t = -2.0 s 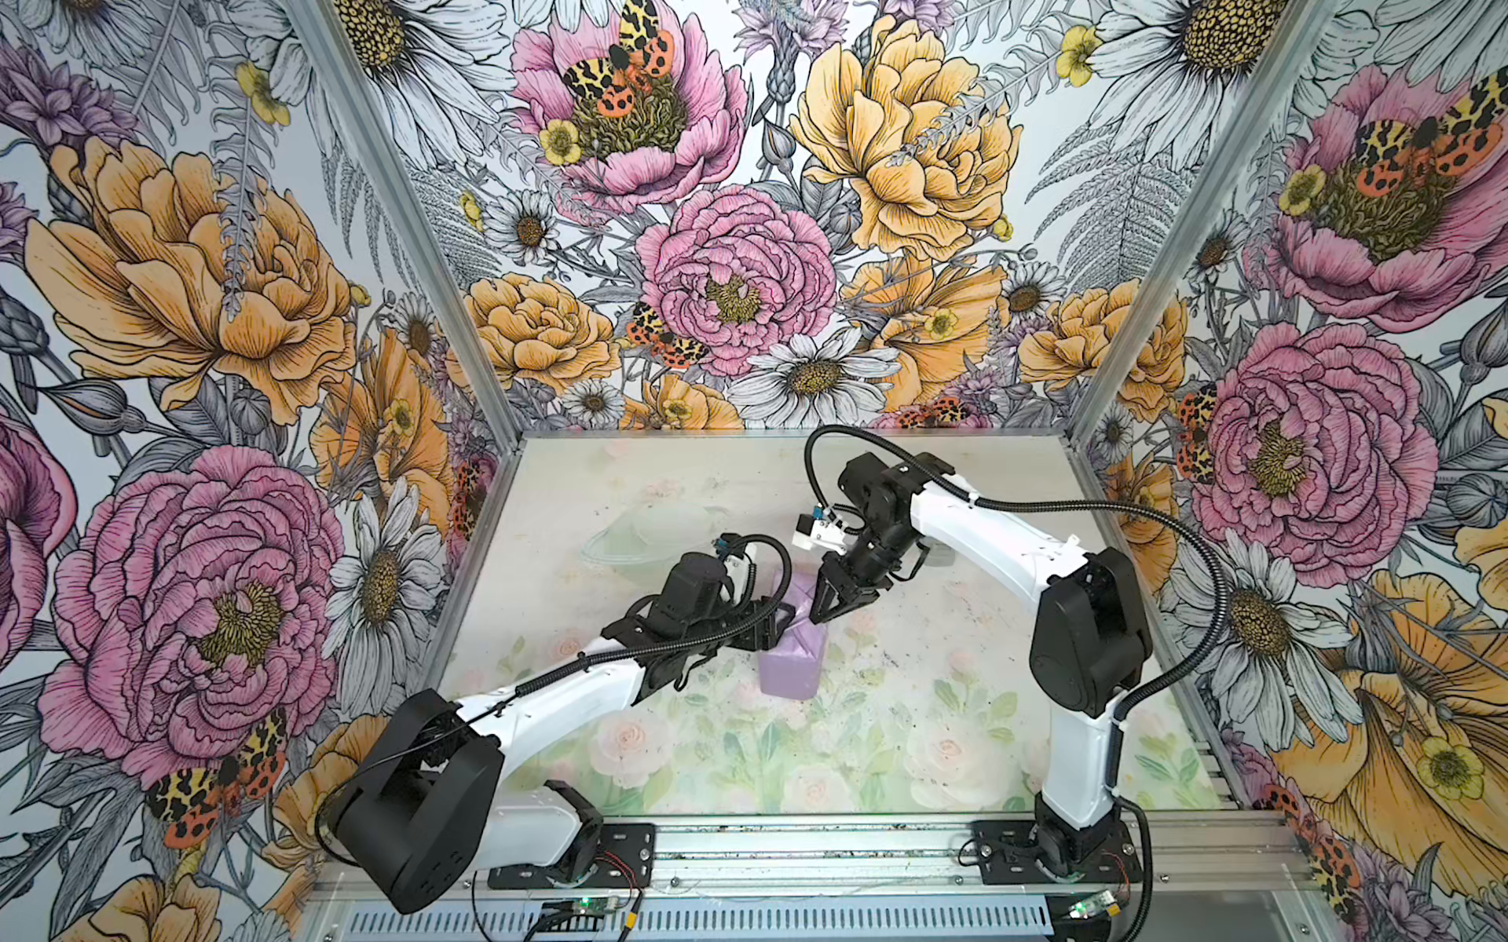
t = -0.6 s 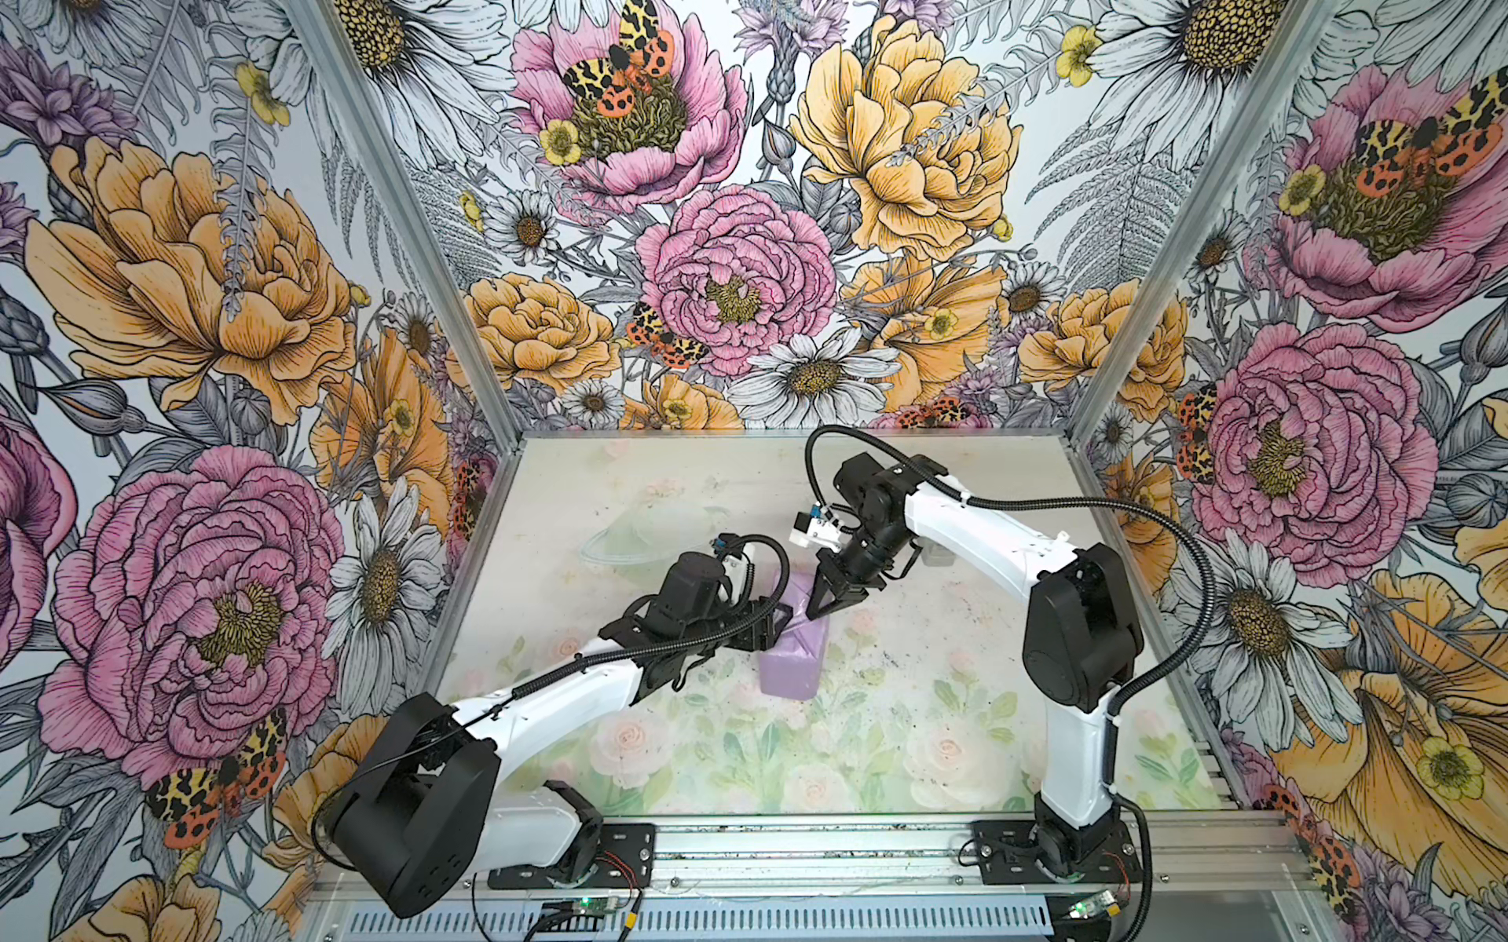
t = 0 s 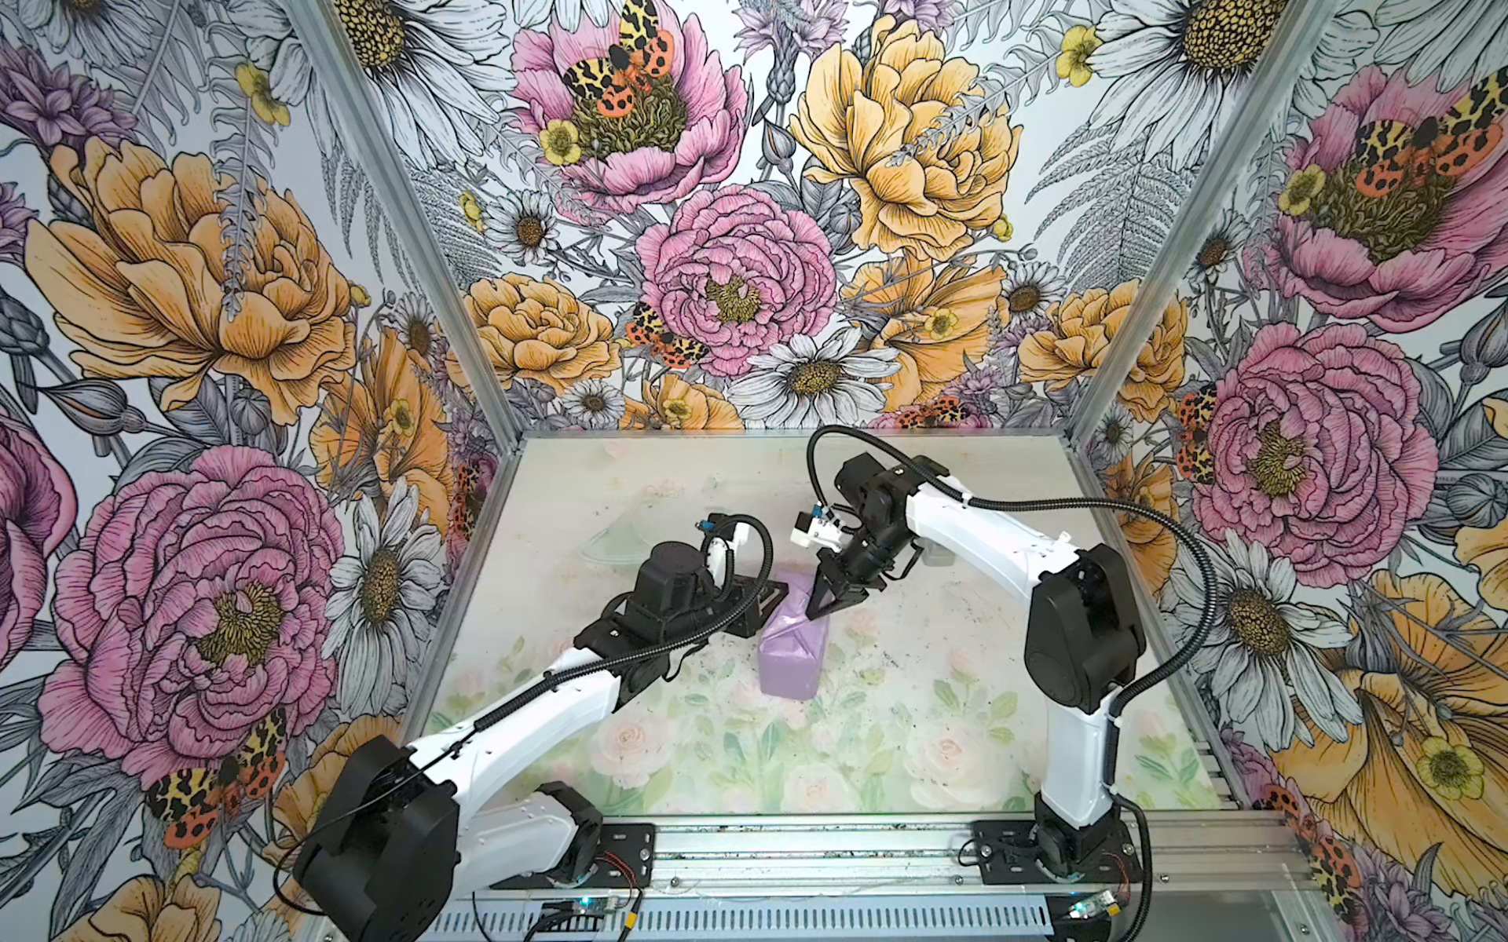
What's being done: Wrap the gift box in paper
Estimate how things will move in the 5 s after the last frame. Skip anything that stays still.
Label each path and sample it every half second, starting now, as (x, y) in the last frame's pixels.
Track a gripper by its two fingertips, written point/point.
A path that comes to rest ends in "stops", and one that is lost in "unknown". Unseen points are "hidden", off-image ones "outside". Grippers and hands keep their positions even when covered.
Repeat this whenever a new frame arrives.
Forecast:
robot's left gripper: (775, 587)/(787, 590) (799, 590)/(807, 592) (806, 598)/(811, 599) stops
robot's right gripper: (811, 617)/(811, 617) (811, 617)/(811, 617) (812, 621)/(813, 621) (814, 625)/(814, 625) (818, 620)/(828, 621) (827, 615)/(842, 616) (832, 618)/(838, 619) (837, 611)/(858, 613) (823, 614)/(838, 615) stops

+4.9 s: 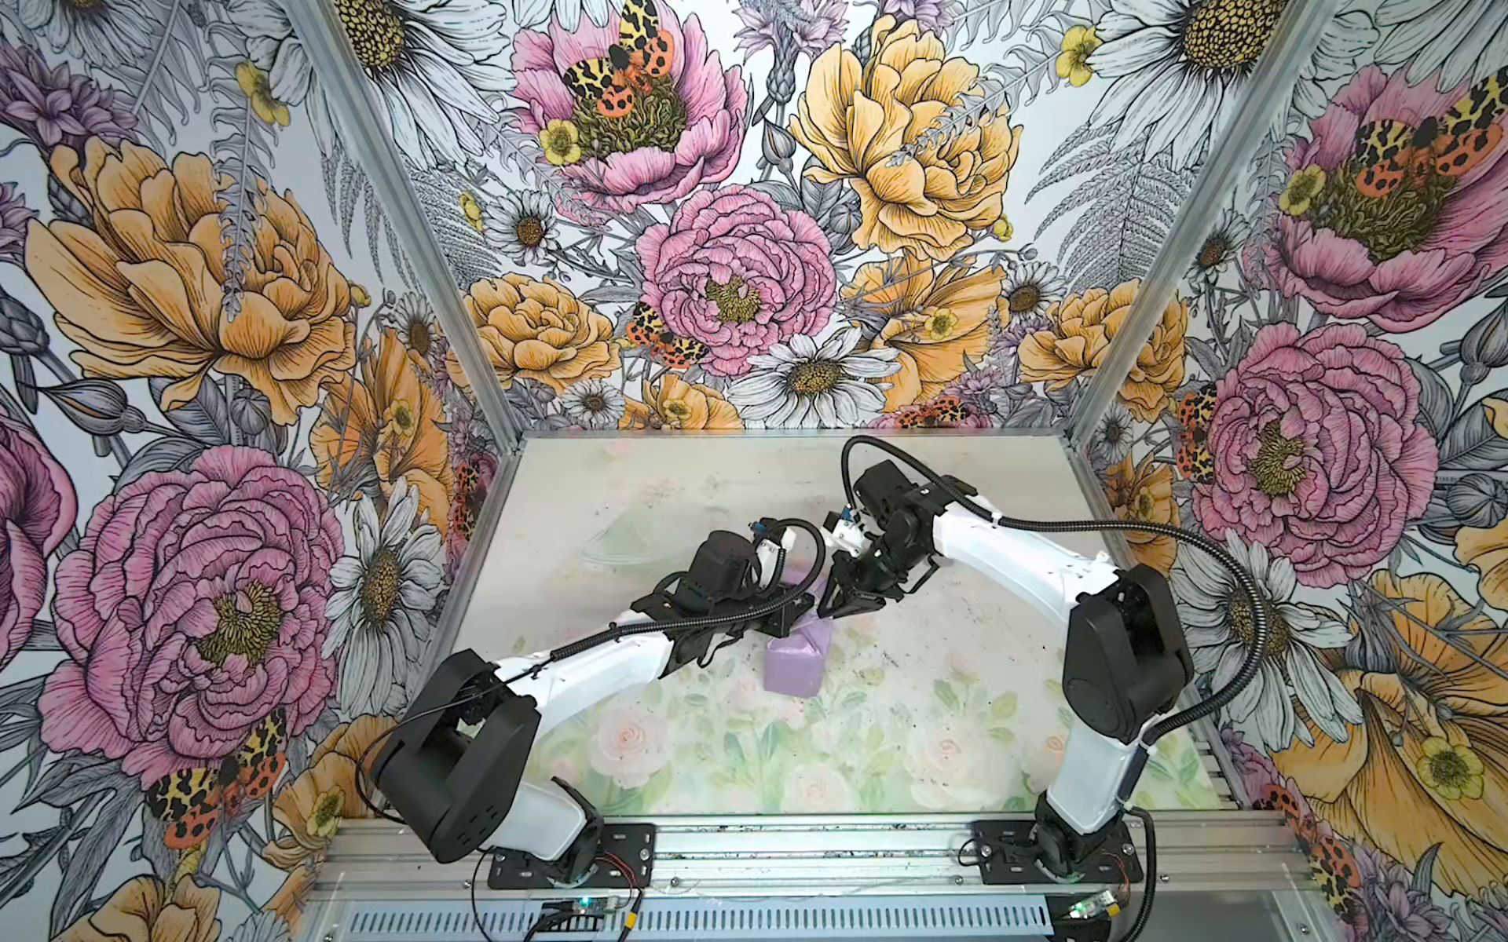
purple wrapped gift box: (799, 633) (796, 633) (796, 633) (796, 633) (795, 633) (760, 633) (750, 633) (763, 633) (810, 629) stops
robot's left gripper: (811, 601)/(811, 601) (785, 589)/(785, 589) (818, 598)/(818, 598) (812, 594)/(812, 594) (799, 595)/(799, 595) (738, 588)/(738, 588) (634, 583)/(670, 571) (727, 638)/(760, 630) (717, 568)/(772, 568) (553, 586)/(616, 574) (556, 558)/(614, 547)
robot's right gripper: (822, 615)/(830, 616) (821, 615)/(828, 615) (821, 615)/(827, 616) (823, 614)/(828, 615) (821, 612)/(835, 614) (836, 581)/(853, 583) (837, 577)/(856, 579) (875, 576)/(895, 581) (933, 549)/(984, 568) (1002, 551)/(1059, 573) (993, 559)/(1051, 571)

